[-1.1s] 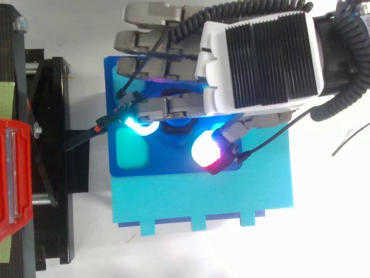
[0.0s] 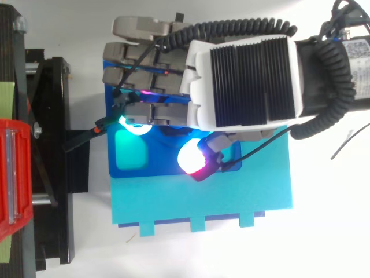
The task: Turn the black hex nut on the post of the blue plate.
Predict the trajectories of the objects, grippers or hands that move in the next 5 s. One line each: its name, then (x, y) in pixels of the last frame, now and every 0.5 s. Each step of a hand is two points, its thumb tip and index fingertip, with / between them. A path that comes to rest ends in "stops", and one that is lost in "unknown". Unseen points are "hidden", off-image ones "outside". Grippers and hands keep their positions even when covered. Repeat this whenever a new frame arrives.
five-fingered robot hand: (190, 156)/(136, 123) (185, 162)/(131, 124) (188, 166)/(134, 123) (192, 152)/(138, 122) (193, 148)/(139, 121) (193, 154)/(136, 122) (199, 166)/(138, 126) (266, 195)/(179, 132) (327, 211)/(221, 141) (342, 212)/(238, 147) (344, 215)/(235, 149)

